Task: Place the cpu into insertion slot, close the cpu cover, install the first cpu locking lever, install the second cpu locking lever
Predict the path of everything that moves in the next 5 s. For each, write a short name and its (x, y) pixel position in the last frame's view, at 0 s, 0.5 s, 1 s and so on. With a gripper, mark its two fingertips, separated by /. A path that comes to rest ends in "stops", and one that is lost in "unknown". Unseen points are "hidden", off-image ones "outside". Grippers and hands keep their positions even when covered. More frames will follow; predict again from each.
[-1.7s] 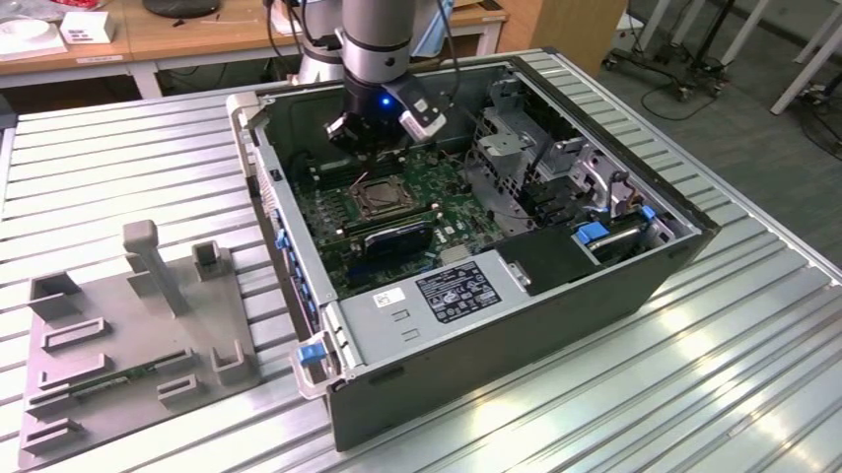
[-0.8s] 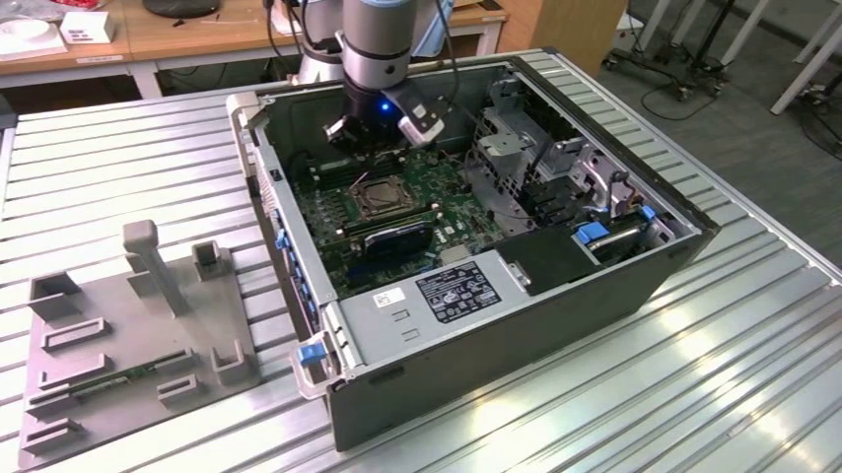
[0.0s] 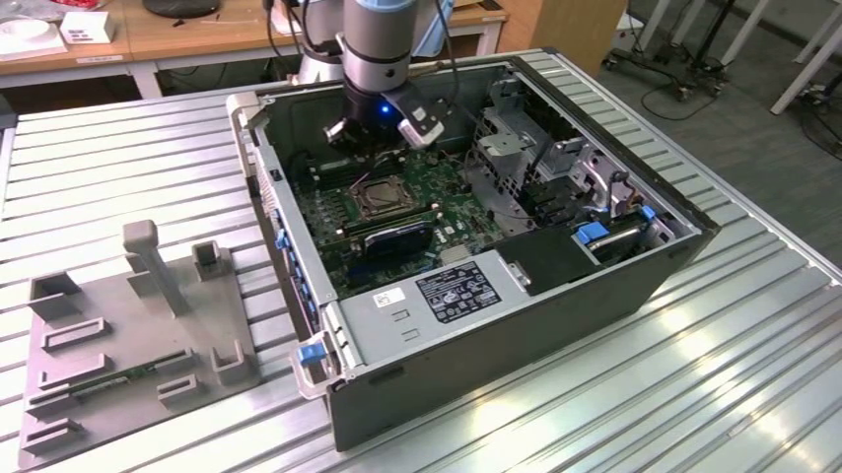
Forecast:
gripper: (369, 168)/(369, 168) (371, 170)/(371, 170) (375, 171)/(375, 171) (378, 172)/(378, 173) (382, 173)/(381, 174) stops

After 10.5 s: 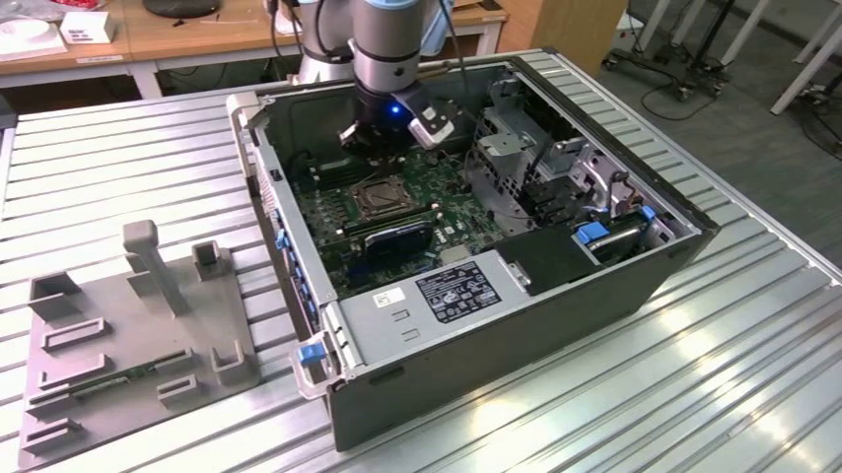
gripper: (383, 173)/(383, 173) (378, 174)/(378, 174) (373, 175)/(373, 175) (372, 175)/(372, 175) (372, 175)/(372, 176) (372, 174)/(372, 174) (372, 174)/(372, 174) (372, 172)/(372, 172) (372, 168)/(372, 168) (370, 165)/(370, 165) (369, 162)/(368, 162)

